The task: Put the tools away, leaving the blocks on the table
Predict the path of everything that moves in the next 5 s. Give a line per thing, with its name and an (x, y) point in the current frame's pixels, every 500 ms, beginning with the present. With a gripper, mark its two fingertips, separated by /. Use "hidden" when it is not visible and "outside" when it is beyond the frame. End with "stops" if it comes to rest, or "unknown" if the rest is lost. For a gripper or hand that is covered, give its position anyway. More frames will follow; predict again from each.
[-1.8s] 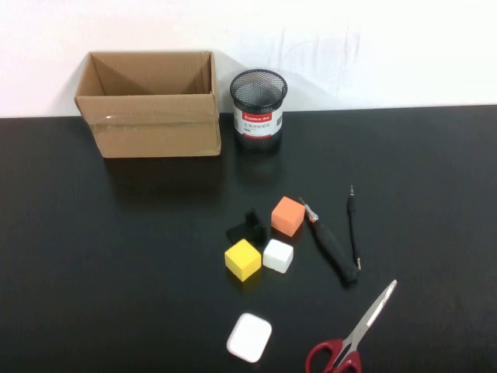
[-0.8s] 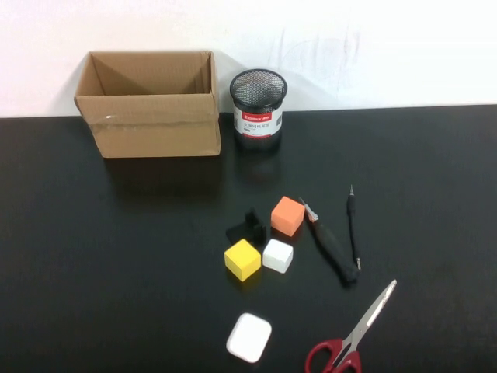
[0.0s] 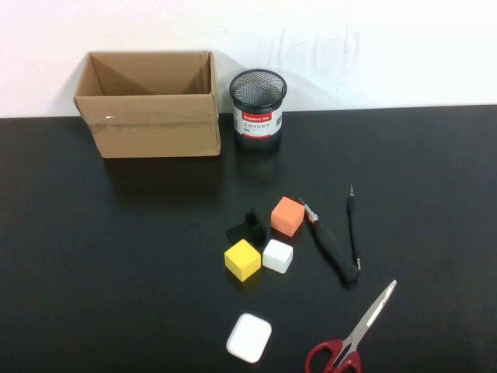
robot's right gripper: outside outside outside outside outside (416, 241)/(418, 241) (362, 266)/(381, 272) (348, 292)/(365, 298) (340, 315)/(358, 320) (344, 327)/(361, 334) (348, 332)/(365, 339)

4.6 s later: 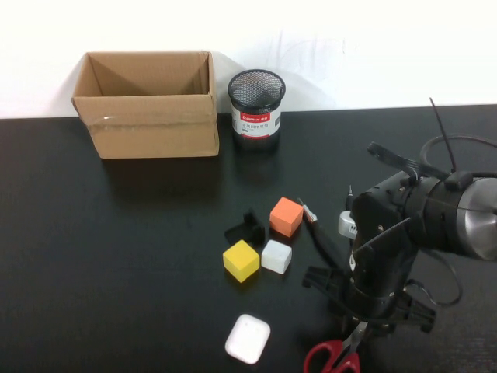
red-handled scissors: (350, 340) (350, 340) (361, 343) (355, 263) (271, 63) (223, 56) (182, 68) (158, 95) (144, 111) stops
robot's right gripper: (345, 329)/(363, 336) (351, 338)/(369, 346) (367, 335)/(373, 337) (358, 249)/(364, 250) (270, 20)/(276, 19) outside (173, 21)/(185, 17) outside (260, 80)/(282, 67) (312, 232)/(332, 220) (321, 251)/(336, 240)

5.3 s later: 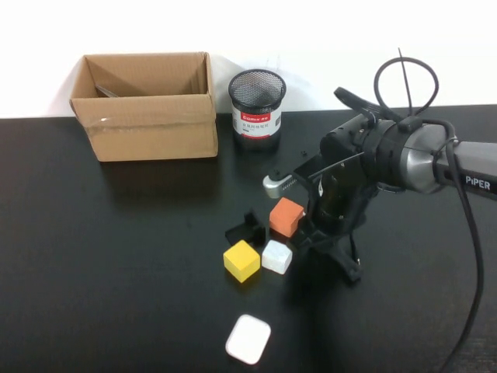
thick black-handled screwdriver: (329, 246) (332, 196) (287, 76) (258, 52) (263, 54) (272, 107) stops
thin black precision screwdriver: (353, 226) (354, 228) (354, 228) (354, 228) (354, 228) (354, 228) (354, 228) (354, 224) (353, 201) (348, 153) (315, 36)
robot's right gripper: (315, 251)/(330, 240) (331, 224)/(340, 217) (273, 72)/(283, 66) (237, 39)/(247, 36) (254, 17)/(276, 14) (252, 27)/(274, 22) (365, 109)/(388, 108) (352, 198)/(373, 197) (352, 202)/(363, 201) (342, 100)/(345, 100) outside

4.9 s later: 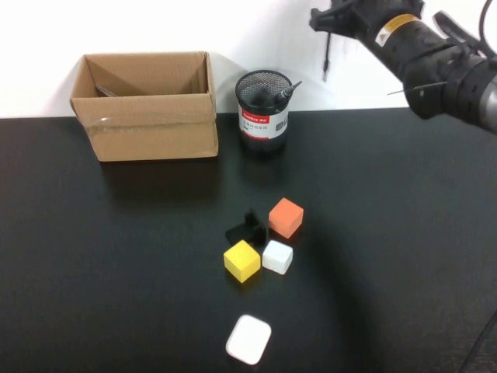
thin black precision screwdriver: (329, 33) (259, 48) (260, 61) (260, 75) (260, 88) stops
robot's right gripper: outside (262, 1)/(265, 0) (246, 4)/(257, 0) outside outside outside outside outside outside outside outside

